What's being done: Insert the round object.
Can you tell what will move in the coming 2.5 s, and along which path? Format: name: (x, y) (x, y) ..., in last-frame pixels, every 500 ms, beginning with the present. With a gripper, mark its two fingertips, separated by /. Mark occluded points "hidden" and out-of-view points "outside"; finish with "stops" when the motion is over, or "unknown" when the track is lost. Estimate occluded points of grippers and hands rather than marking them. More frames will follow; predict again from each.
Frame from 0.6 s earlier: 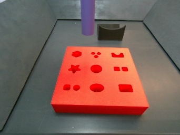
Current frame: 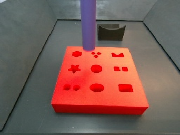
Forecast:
purple cylinder: (88, 20) (95, 29) (96, 33) (97, 40) (97, 44) (100, 50)
gripper: outside (104, 10)/(85, 11) (105, 19)/(87, 21) (105, 27)/(89, 29) (105, 32)/(89, 34) (108, 38)/(93, 40)

